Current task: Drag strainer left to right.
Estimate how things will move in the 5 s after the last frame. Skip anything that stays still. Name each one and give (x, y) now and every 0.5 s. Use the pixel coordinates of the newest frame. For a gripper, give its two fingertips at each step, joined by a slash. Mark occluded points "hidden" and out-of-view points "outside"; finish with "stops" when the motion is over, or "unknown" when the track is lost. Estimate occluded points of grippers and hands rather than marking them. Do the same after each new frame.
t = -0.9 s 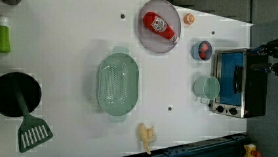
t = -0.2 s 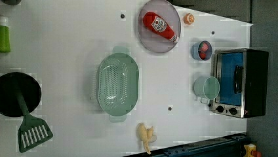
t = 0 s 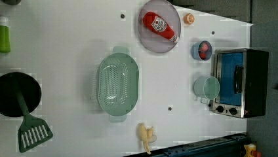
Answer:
green oval strainer: (118, 84) (118, 84) (118, 84) (118, 84) (122, 85) (123, 83) (135, 83) (152, 83) (166, 81) (178, 81) (186, 83)
black robot gripper: outside outside (120, 88)/(131, 111) (109, 72)/(115, 94) (117, 81)/(121, 101) (128, 75)/(130, 95) (140, 73)/(141, 93) (154, 73)/(154, 91) (168, 72)/(169, 89) (179, 72)/(180, 90) (183, 75)/(186, 92)

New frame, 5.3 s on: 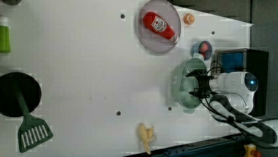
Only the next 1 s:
black robot gripper: (185, 76)/(189, 93) (206, 68)/(212, 88) (234, 73)/(238, 97)

